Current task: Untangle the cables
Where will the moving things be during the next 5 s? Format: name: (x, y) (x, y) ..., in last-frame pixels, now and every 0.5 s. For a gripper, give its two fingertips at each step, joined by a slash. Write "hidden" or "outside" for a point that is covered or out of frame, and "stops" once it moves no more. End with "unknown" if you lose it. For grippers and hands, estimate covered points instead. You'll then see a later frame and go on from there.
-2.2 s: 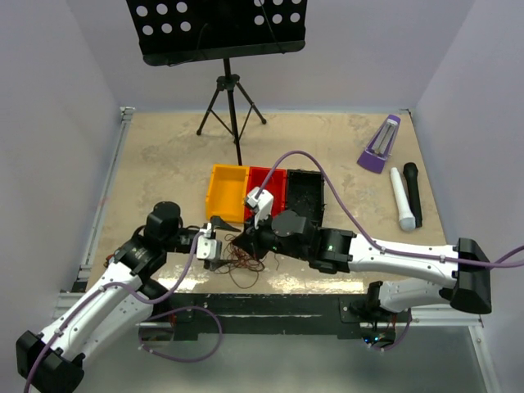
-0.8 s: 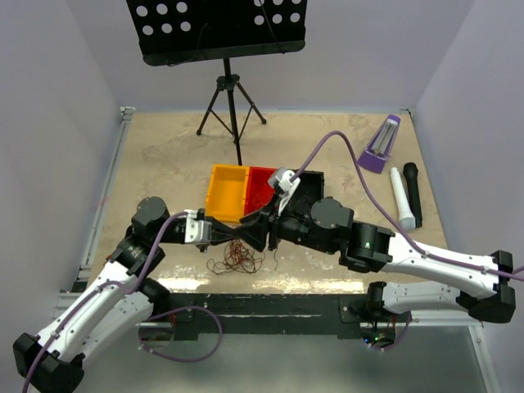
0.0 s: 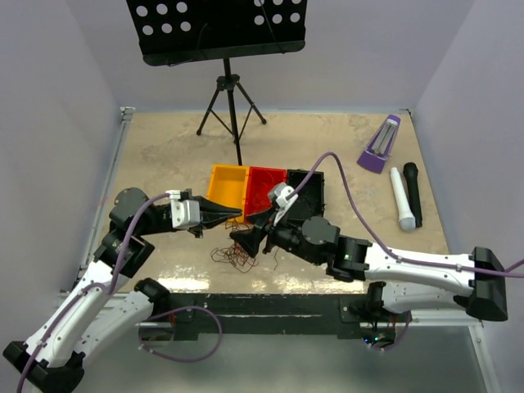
brown cable: (233, 250) (226, 237) (219, 223) (199, 202) (162, 178) (179, 189) (227, 238) (243, 260) (242, 260) (240, 261) (238, 250)
black cable: (237, 255) (241, 260) (246, 265) (249, 269) (252, 271) (255, 274) (256, 273) (255, 269) (253, 266) stops
red cable: (242, 255) (247, 262) (252, 268) (255, 272) (258, 273) (261, 276) (262, 276) (261, 273) (260, 268) (258, 267) (256, 263)
robot's left gripper: (242, 212)/(242, 212) (241, 209)/(241, 209) (218, 180)/(218, 181) (168, 126)/(168, 126) (55, 63)/(55, 63) (37, 55)/(38, 55) (225, 197)/(225, 197) (238, 231)/(238, 234) (239, 218)/(239, 232) (241, 224)/(240, 234) (238, 228)/(238, 228)
robot's right gripper: (230, 233)/(244, 218) (221, 228)/(228, 221) (233, 250)/(241, 244) (237, 260)/(250, 252) (241, 262)/(254, 254) (243, 259)/(255, 252) (250, 242)/(250, 242) (244, 233)/(244, 233) (235, 233)/(235, 233) (229, 233)/(229, 233) (227, 233)/(227, 233)

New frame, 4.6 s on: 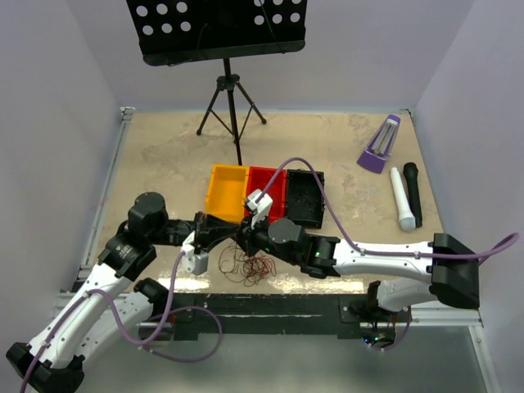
brown cable: (240, 261) (237, 247) (234, 233) (215, 206) (214, 185) (229, 161) (223, 154) (221, 154) (231, 170) (235, 176) (228, 173)
black cable: (251, 265) (250, 263) (248, 261) (255, 271) (260, 274) stops
robot's left gripper: (240, 229)/(240, 232) (238, 226)/(238, 226) (222, 186)/(222, 186) (179, 141)/(179, 141) (163, 106)/(163, 106) (208, 108)/(208, 108) (209, 91)/(209, 91) (200, 83)/(200, 83) (216, 113)/(216, 113) (220, 126)/(220, 126) (206, 127)/(206, 127)
robot's right gripper: (228, 234)/(228, 234) (225, 233)/(227, 231) (229, 245)/(233, 242) (242, 260)/(247, 257) (252, 255)/(253, 254) (254, 249)/(259, 247) (258, 244)/(264, 242) (258, 243)/(264, 240) (259, 241)/(264, 239) stops

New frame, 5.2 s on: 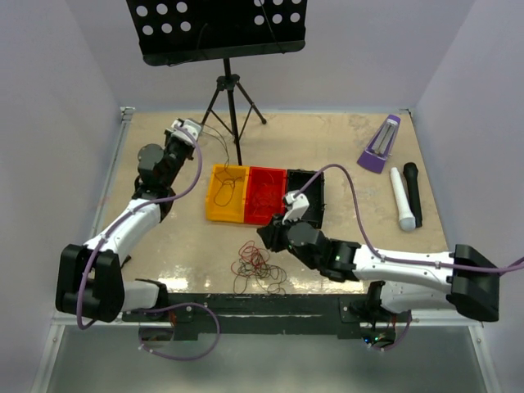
brown cable: (222, 170) (227, 187) (228, 191) (227, 189) (226, 189) (226, 188) (226, 188) (227, 191) (229, 198) (228, 195) (226, 194)
robot's left gripper: (194, 125)/(194, 125) (212, 143)/(212, 143) (219, 155)/(223, 162) (209, 168)/(221, 186) (193, 161)/(208, 179) (175, 142)/(193, 159) (174, 144)/(193, 160) (176, 153)/(194, 168) (172, 146)/(192, 160) (175, 147)/(192, 169) (226, 195)/(222, 228)
robot's right gripper: (258, 229)/(263, 227) (231, 183)/(236, 182) (231, 175)/(235, 174) (231, 180)/(235, 179) (218, 157)/(231, 152) (227, 172)/(227, 172) (207, 149)/(225, 143) (215, 162)/(223, 160) (227, 181)/(230, 180) (212, 167)/(225, 163) (243, 168)/(258, 164)

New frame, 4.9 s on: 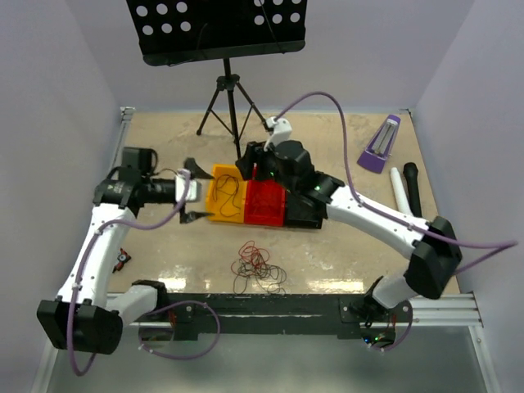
black cable: (262, 275) (262, 275) (262, 275) (259, 266) (253, 246) (245, 235) (236, 226) (212, 190) (177, 167) (142, 166) (145, 171)
red cable: (251, 264) (251, 264) (253, 263) (256, 253) (254, 241) (248, 239) (247, 248) (251, 249) (251, 249) (244, 248) (231, 249)
robot's left gripper: (214, 180)/(215, 214) (247, 250)/(233, 275) (250, 258)/(246, 266) (255, 242)/(255, 242) (247, 216)/(247, 216) (249, 199)/(249, 199) (235, 168)/(235, 168) (173, 101)/(173, 101) (46, 66)/(46, 66) outside (75, 50)/(75, 50)
robot's right gripper: (237, 162)/(253, 158) (273, 207)/(287, 204) (270, 211)/(283, 208) (265, 215)/(280, 211) (255, 238)/(268, 227) (237, 237)/(251, 223) (228, 243)/(240, 233) (237, 261)/(248, 253) (241, 268)/(251, 262) (240, 272)/(252, 264) (225, 249)/(240, 235)

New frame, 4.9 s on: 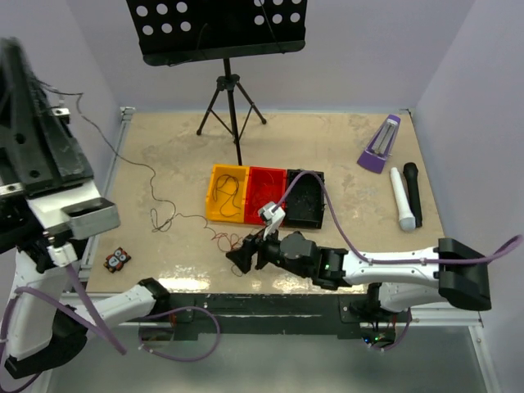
black cable: (137, 172) (167, 168) (169, 172) (177, 159) (218, 166) (244, 189) (252, 192) (256, 190) (255, 185) (251, 182) (261, 155)
red cable: (231, 248) (232, 253) (232, 253) (232, 250) (238, 250) (250, 249) (257, 250) (267, 262) (268, 262) (267, 263) (263, 266)
robot's left gripper: (12, 37)/(12, 37) (120, 66)/(121, 66) (118, 73)/(118, 73) (115, 77)/(116, 77) (179, 130)/(188, 137) (226, 193)/(235, 231) (240, 230)/(236, 264) (253, 226)/(253, 250) (258, 234)/(257, 247) (258, 231)/(258, 250) (253, 240)/(253, 240)
robot's right gripper: (227, 254)/(242, 242) (205, 231)/(222, 212) (191, 220)/(204, 203) (192, 204)/(194, 201) (222, 178)/(222, 178) (236, 174)/(236, 174) (244, 165)/(244, 165) (244, 161)/(244, 161) (243, 154)/(243, 154) (236, 153)/(236, 153) (244, 129)/(244, 129)

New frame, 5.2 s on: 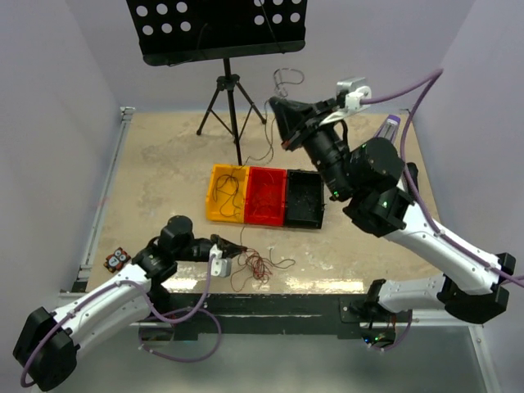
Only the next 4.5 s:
black cable: (267, 141) (287, 108) (292, 117) (310, 116) (320, 114) (327, 117) (335, 118) (323, 126) (304, 147) (305, 165)
robot's right gripper: (272, 97)/(272, 97) (297, 79)/(297, 79) (310, 98)/(310, 98) (334, 90)/(334, 90) (345, 86)/(345, 86) (351, 92)/(351, 92) (360, 90)/(360, 90) (340, 100)/(340, 100) (320, 134)/(320, 134) (324, 161)/(324, 161)

